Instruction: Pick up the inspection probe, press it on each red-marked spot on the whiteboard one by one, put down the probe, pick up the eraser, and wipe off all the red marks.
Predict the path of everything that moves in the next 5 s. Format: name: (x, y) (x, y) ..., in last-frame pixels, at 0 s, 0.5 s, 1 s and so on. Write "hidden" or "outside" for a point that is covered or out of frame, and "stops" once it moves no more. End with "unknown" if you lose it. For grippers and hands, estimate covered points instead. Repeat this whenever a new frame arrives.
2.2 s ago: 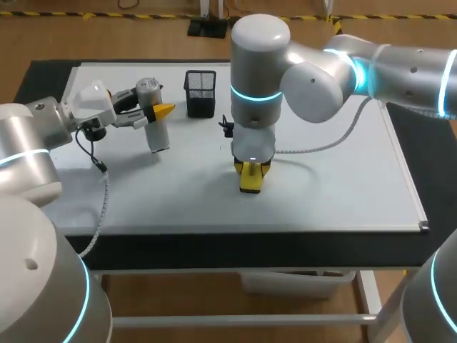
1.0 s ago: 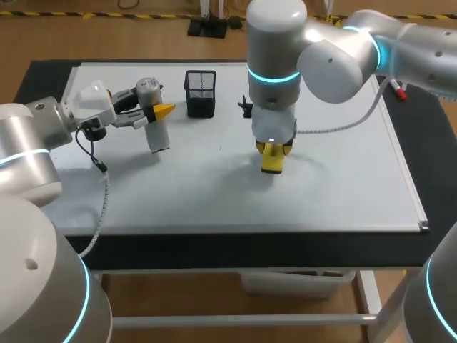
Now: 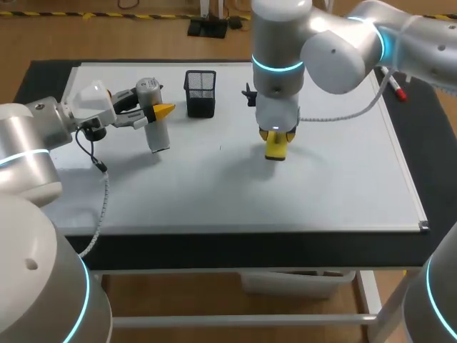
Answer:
yellow whiteboard eraser: (277, 141) (272, 121) (267, 101) (263, 88) (260, 84) stops
robot's right gripper: (278, 139) (276, 117) (269, 92) (263, 84) (260, 81) (260, 81) (260, 82) (260, 83) (263, 81) (276, 75) (290, 68)

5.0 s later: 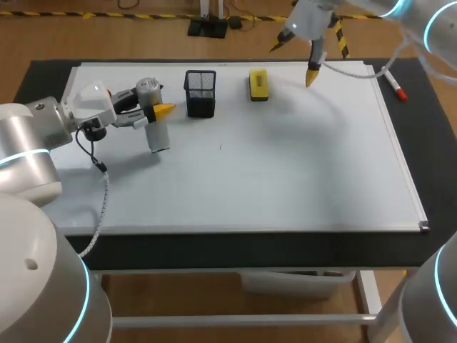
gray cylindrical inspection probe: (154, 115) (154, 115) (154, 115) (154, 115) (154, 113) (156, 99) (162, 70) (175, 49) (188, 45) (195, 46) (197, 51)
robot's left gripper: (161, 96) (161, 96) (161, 96) (161, 96) (162, 96) (165, 79) (171, 50) (185, 30) (200, 28) (206, 29) (207, 36)
robot's right gripper: (290, 68) (305, 57) (314, 50) (319, 50) stops

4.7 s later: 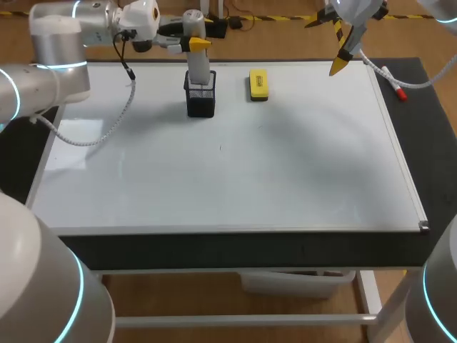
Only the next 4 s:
gray cylindrical inspection probe: (196, 47) (197, 54) (197, 60) (198, 67) (199, 71) (199, 73) stops
robot's left gripper: (207, 32) (207, 38) (208, 45) (208, 51) (209, 56) (209, 58) (209, 59) (207, 58) (196, 55)

